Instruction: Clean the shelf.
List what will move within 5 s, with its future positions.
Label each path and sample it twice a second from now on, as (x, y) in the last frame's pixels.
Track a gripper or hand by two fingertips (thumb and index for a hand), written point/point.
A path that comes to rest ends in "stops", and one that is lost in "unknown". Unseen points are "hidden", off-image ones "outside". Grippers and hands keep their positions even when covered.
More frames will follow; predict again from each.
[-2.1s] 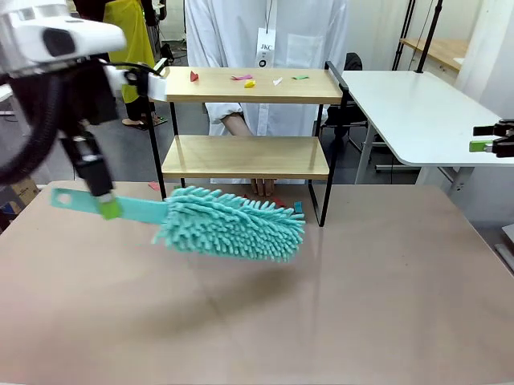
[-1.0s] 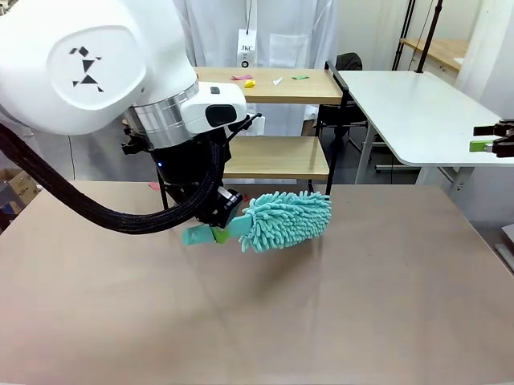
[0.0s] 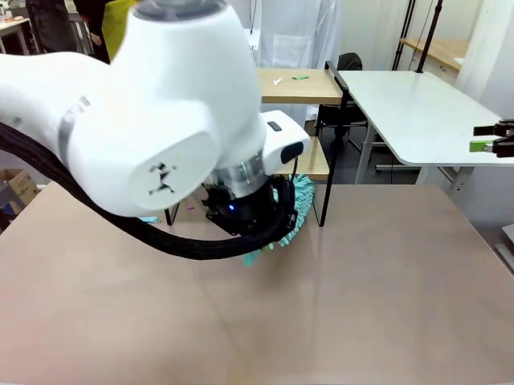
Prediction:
teal microfiber duster: (281, 217) (296, 225) (299, 224) (301, 222) (301, 222) (299, 223) (289, 223) (265, 222) (237, 222) (208, 223) (188, 219)
robot's left gripper: (263, 241)/(256, 240) (288, 255)/(281, 254) (301, 253)/(295, 253) (307, 250)/(301, 250) (304, 255)/(299, 255) (305, 257)/(299, 257) (294, 256)/(289, 256) (269, 253)/(264, 253) (235, 255)/(229, 254) (202, 257)/(196, 257) (163, 250)/(157, 248)

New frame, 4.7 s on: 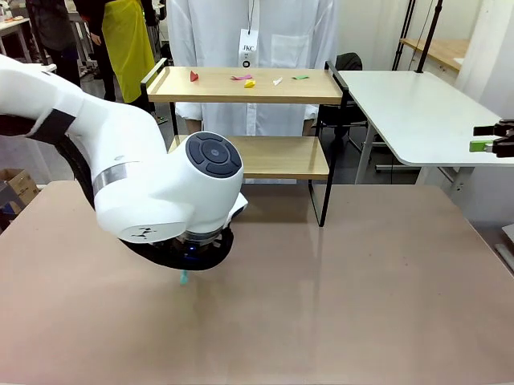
teal microfiber duster: (197, 224) (181, 216) (188, 215) (195, 214) (219, 208) (238, 208) (231, 209) (184, 213) (160, 216) (142, 219) (132, 220)
robot's left gripper: (184, 258)/(178, 257) (166, 241)/(160, 240) (165, 247)/(159, 246) (182, 251)/(177, 250) (197, 235)/(192, 233) (209, 241)/(205, 239) (188, 219)/(185, 216) (118, 216)/(117, 212) (60, 197)/(60, 191) (29, 190)/(32, 182) (34, 189)/(36, 182)

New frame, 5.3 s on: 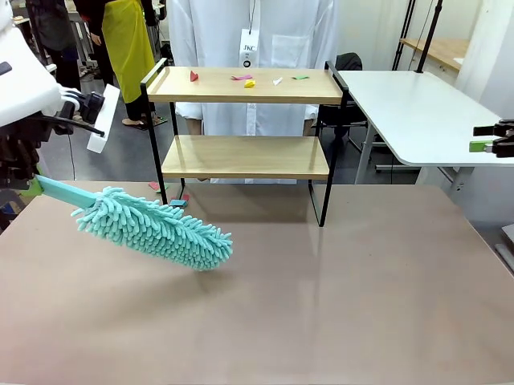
teal microfiber duster: (133, 220) (133, 220) (133, 220) (133, 220) (133, 220) (137, 217) (145, 213) (185, 190) (246, 94) (286, 25) (297, 26)
hand on the right: outside outside (232, 46)/(221, 43) (228, 57)/(217, 59) (227, 65)/(214, 71) (227, 64)/(214, 71) (227, 63)/(214, 71) (225, 62)/(214, 71) outside outside (292, 169)/(296, 180)
robot's left gripper: (34, 189)/(36, 182) (34, 189)/(36, 182) (34, 189)/(36, 182) (34, 189)/(36, 182) (34, 189)/(36, 182) (34, 189)/(36, 182) (35, 189)/(37, 182) (80, 157)/(82, 150) (177, 84)/(176, 79) (230, 33)/(223, 29) (263, 47)/(255, 45)

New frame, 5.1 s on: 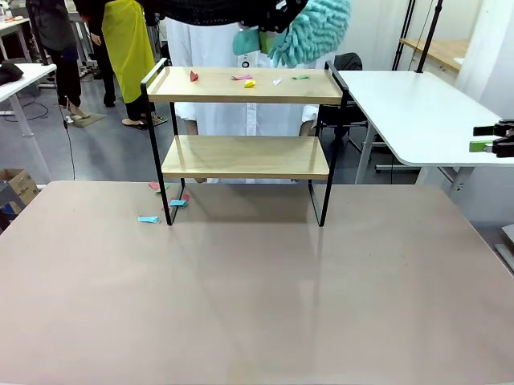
teal microfiber duster: (299, 27) (298, 33) (313, 40) (322, 48) (324, 71) (320, 72) (289, 71) (239, 68) (185, 62) (156, 55) (162, 47)
folded red paper scrap: (194, 76) (194, 76) (194, 76) (194, 76) (194, 76) (194, 76) (194, 76) (194, 76) (152, 111) (133, 143) (147, 171)
pink paper scrap: (242, 78) (242, 78) (242, 78) (242, 78) (242, 78) (242, 78) (242, 78) (216, 79) (166, 99) (132, 130) (120, 178)
yellow paper scrap: (250, 83) (250, 83) (250, 83) (250, 83) (250, 83) (250, 83) (250, 83) (215, 83) hidden hidden hidden
white paper scrap: (277, 81) (277, 81) (277, 81) (277, 81) (277, 81) (277, 81) (267, 82) hidden hidden hidden hidden
robot's left gripper: (265, 48)/(257, 45) (275, 58)/(267, 55) (313, 71)/(305, 70) (329, 75)/(322, 75) (333, 97)/(326, 98) (329, 99)/(322, 100) (293, 98)/(286, 98) (245, 98)/(238, 97) (189, 93)/(181, 91) (129, 69)/(121, 65) (141, 60)/(133, 55)

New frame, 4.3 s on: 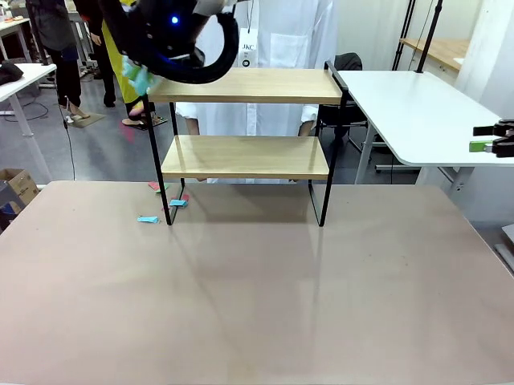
teal microfiber duster: (153, 58) (160, 50) (166, 42) (174, 38) (188, 51) (197, 73) (186, 152) (171, 207) (164, 232) (160, 247) (164, 243)
folded red paper scrap: (127, 132) (141, 160) (156, 188) (167, 210) (167, 210) (167, 210) hidden hidden hidden (167, 210) (167, 210)
pink paper scrap: (137, 111) (125, 159) (113, 206) (104, 244) stops
robot's left gripper: (143, 80)/(135, 76) (143, 55)/(135, 51) (141, 65)/(133, 60) (158, 63)/(150, 59) (142, 69)/(135, 67) (145, 73)/(139, 70) (118, 152)/(114, 147) (88, 208)/(89, 202) (77, 217)/(79, 211) stops

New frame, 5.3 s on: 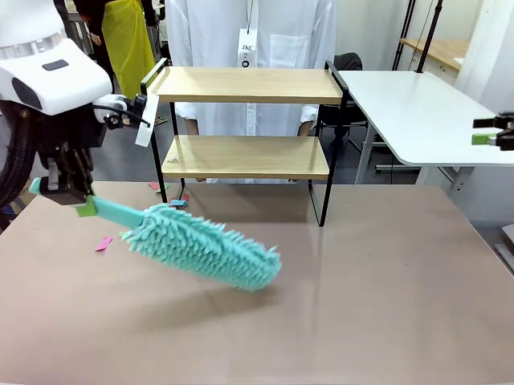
teal microfiber duster: (171, 237) (219, 217) (257, 197) (271, 191) (271, 195) stops
robot's left gripper: (85, 213)/(87, 207) (131, 200)/(131, 194) (161, 199)/(161, 194) (181, 200)/(181, 195) stops
robot's right gripper: (475, 126)/(471, 141) (463, 90)/(475, 110) (405, 102)/(427, 118) (381, 113)/(399, 127) (381, 126)/(398, 143) (378, 167)/(389, 192) (356, 176)/(365, 200) (334, 179)/(343, 205) (317, 192)/(324, 211) (316, 196)/(320, 207) (315, 199)/(317, 204)

